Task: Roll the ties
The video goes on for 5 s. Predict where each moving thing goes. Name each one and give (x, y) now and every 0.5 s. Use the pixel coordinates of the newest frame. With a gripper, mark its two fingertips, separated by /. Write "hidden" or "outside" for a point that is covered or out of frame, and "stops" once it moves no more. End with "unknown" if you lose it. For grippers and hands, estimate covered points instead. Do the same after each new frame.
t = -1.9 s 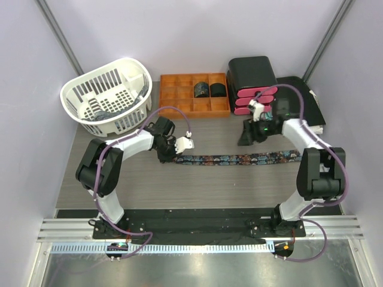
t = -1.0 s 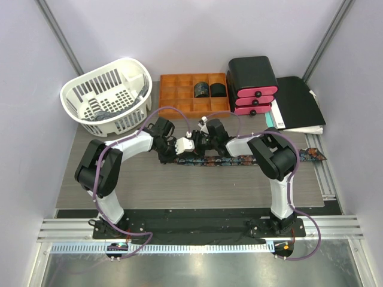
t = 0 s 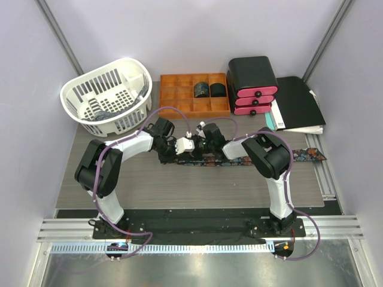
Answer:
robot's left gripper: (172, 160)/(172, 162) (166, 155)/(169, 164) (163, 156)/(165, 167) (166, 159)/(166, 164) (179, 158)/(180, 163) (178, 160)/(178, 164) (178, 160)/(178, 164) (178, 160)/(178, 165) (178, 159)/(178, 165) (171, 156)/(173, 168) (159, 136)/(168, 155)
robot's right gripper: (177, 158)/(177, 158) (178, 161)/(179, 161) (179, 161)/(179, 161) (178, 161)/(179, 161) (178, 161)/(178, 161) (179, 161)/(180, 162) (180, 155)/(183, 158) (178, 158)/(182, 160) (181, 161)/(182, 161) (186, 162)/(186, 162) (187, 162)/(187, 162)

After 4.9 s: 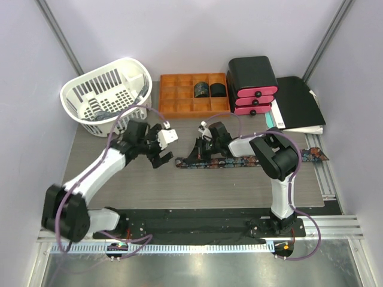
dark floral patterned tie: (254, 161) (254, 161) (254, 161) (254, 161) (254, 161) (254, 161) (254, 161) (254, 161) (257, 161) (260, 162) (262, 162)
robot's left gripper: (161, 142)/(169, 160) (167, 147)/(173, 166) (180, 152)/(182, 167) (180, 159)/(180, 165) (176, 157)/(176, 170) (176, 155)/(177, 167) (181, 156)/(181, 162) (188, 158)/(188, 162) (190, 158)/(190, 162) (191, 159)/(191, 162) (199, 162)/(199, 166)
robot's right gripper: (187, 162)/(187, 162) (187, 161)/(187, 162) (187, 162)/(187, 162) (186, 162)/(186, 162) (188, 163)/(188, 164) (188, 163)/(188, 163) (187, 163)/(187, 163) (188, 162)/(188, 163) (190, 161)/(191, 162) (199, 157)/(200, 159) (201, 163)/(203, 165)

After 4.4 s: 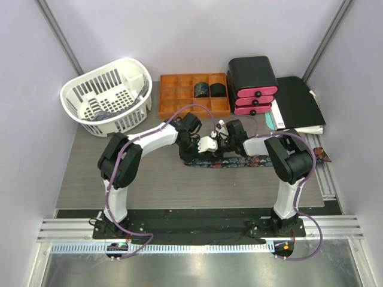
dark floral patterned tie: (259, 161) (262, 162) (264, 163) (265, 163) stops
robot's left gripper: (191, 159)/(191, 162) (197, 161)/(198, 165) (200, 163)/(200, 166) (201, 163)/(202, 167) (202, 162)/(205, 172) (189, 164)/(196, 176) (202, 164)/(207, 176) (206, 166)/(207, 170) (205, 167)/(206, 172) (205, 168)/(206, 172) (198, 163)/(203, 175)
robot's right gripper: (197, 157)/(199, 159) (200, 162)/(202, 164) (202, 161)/(205, 164) (203, 163)/(205, 165) (204, 165)/(204, 165) (207, 166)/(207, 166) (209, 166)/(209, 166) (209, 165)/(209, 166) (213, 158)/(216, 161) (207, 164)/(208, 166) (215, 166)/(215, 166)

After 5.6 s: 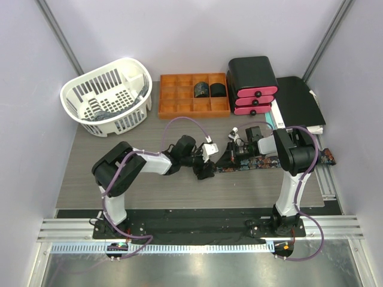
robot's left gripper: (210, 162)/(215, 175) (210, 166)/(211, 171) (208, 166)/(208, 171) (207, 166)/(208, 171) (206, 166)/(207, 170) (198, 159)/(203, 173) (201, 159)/(206, 173) (209, 166)/(210, 170) (209, 164)/(210, 168) (209, 164)/(210, 168) (200, 160)/(205, 173)
robot's right gripper: (216, 166)/(216, 167) (216, 164)/(217, 165) (213, 162)/(215, 164) (206, 163)/(209, 168) (206, 165)/(206, 165) (209, 165)/(209, 165) (212, 167)/(212, 167) (212, 166)/(213, 167) (212, 157)/(216, 160) (213, 163)/(213, 163) (219, 165)/(220, 166)

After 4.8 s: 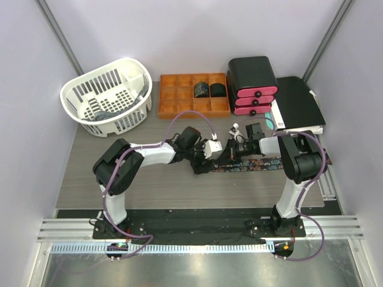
robot's left gripper: (205, 158)/(208, 171) (205, 160)/(209, 174) (214, 163)/(215, 168) (208, 164)/(209, 169) (207, 164)/(208, 169) (201, 160)/(205, 173) (208, 158)/(213, 173) (210, 164)/(211, 169) (205, 163)/(205, 167) stops
robot's right gripper: (216, 163)/(216, 164) (220, 166)/(220, 166) (217, 163)/(219, 165) (214, 158)/(218, 161) (211, 162)/(212, 163) (221, 165)/(221, 165) (223, 167)/(223, 167) (216, 165)/(216, 166) (217, 153)/(220, 156) (208, 159)/(211, 162) (213, 161)/(213, 161)

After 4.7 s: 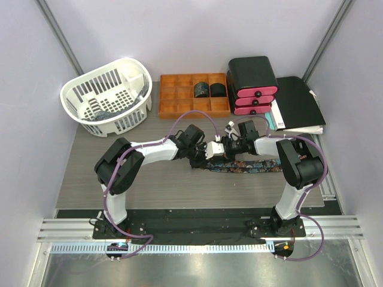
robot's left gripper: (204, 163)/(205, 167) (203, 159)/(205, 170) (202, 161)/(206, 175) (210, 162)/(212, 171) (208, 164)/(208, 169) (207, 164)/(208, 169) (207, 164)/(208, 169) (201, 155)/(207, 172) (201, 145)/(208, 164) (207, 158)/(209, 176) (211, 164)/(211, 172)
robot's right gripper: (209, 161)/(210, 162) (218, 162)/(218, 162) (223, 166)/(223, 166) (217, 166)/(217, 166) (220, 160)/(222, 162) (214, 158)/(217, 161) (212, 162)/(212, 162) (222, 165)/(222, 165) (222, 166)/(223, 166) (217, 166)/(217, 166) (214, 167)/(214, 167)

